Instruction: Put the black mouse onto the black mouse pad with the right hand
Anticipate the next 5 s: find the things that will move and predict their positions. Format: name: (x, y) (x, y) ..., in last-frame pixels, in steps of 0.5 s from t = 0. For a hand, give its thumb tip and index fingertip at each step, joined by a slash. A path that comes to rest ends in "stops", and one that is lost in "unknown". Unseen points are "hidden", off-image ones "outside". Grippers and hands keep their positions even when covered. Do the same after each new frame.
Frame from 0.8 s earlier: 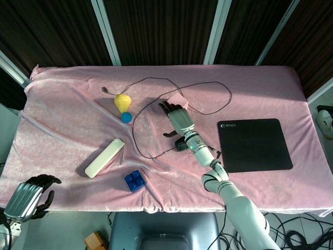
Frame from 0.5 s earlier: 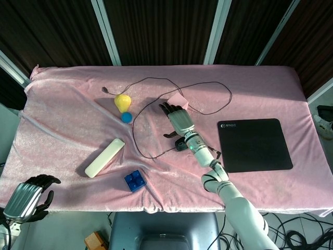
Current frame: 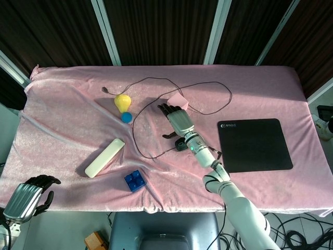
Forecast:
black wired mouse: (186, 142) (186, 142) (186, 142) (186, 142) (186, 142) (187, 142) (204, 138) (234, 143) (236, 145) (248, 147) (247, 145)
right robot hand: (162, 135)/(158, 106) (174, 141)/(167, 116) (184, 147)/(175, 125) (188, 152)/(180, 131) (186, 152)/(178, 132) (185, 151)/(182, 134) (202, 148)/(200, 131) (233, 153)/(231, 134) (237, 155)/(234, 136) (248, 157)/(246, 138) (243, 161)/(242, 133)

